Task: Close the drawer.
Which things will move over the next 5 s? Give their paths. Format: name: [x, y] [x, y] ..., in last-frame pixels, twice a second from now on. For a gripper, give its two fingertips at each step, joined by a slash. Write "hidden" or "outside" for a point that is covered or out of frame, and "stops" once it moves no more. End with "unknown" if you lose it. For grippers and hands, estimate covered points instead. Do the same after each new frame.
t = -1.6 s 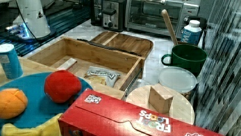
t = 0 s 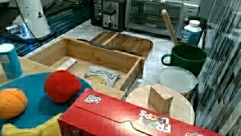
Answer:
wooden drawer with black handle: [90, 67] [90, 67] [90, 67] [90, 67] [90, 67] [90, 67] [90, 67] [83, 72] [77, 77] [69, 83] [58, 93]
robot gripper: outside outside [129, 19]/[130, 19] [124, 31]/[126, 30] [122, 37]/[123, 36] [120, 42]/[121, 42] [119, 49]/[120, 48] [112, 54]/[113, 53] [105, 60]/[106, 59] [97, 66]/[99, 65] [85, 75]/[87, 74]

